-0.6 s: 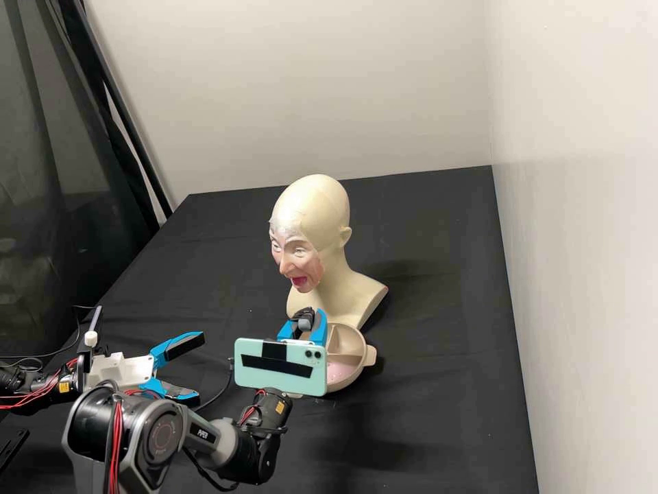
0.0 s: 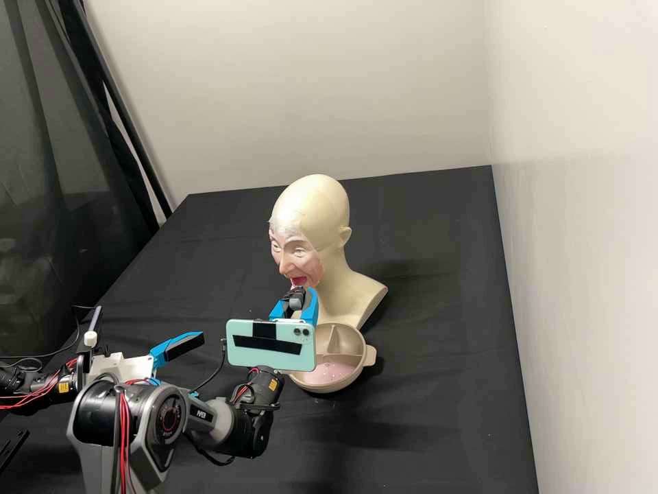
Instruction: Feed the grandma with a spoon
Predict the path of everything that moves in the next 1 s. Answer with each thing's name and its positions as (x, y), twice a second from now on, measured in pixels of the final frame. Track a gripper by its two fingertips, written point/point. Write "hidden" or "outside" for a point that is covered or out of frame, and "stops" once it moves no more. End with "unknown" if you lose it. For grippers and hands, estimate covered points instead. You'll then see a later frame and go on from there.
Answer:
spoon with dark grey handle: (297, 295) (285, 287) (278, 277)
right gripper: (289, 292)/(311, 288) (277, 284)/(298, 279) (270, 274)/(292, 269)

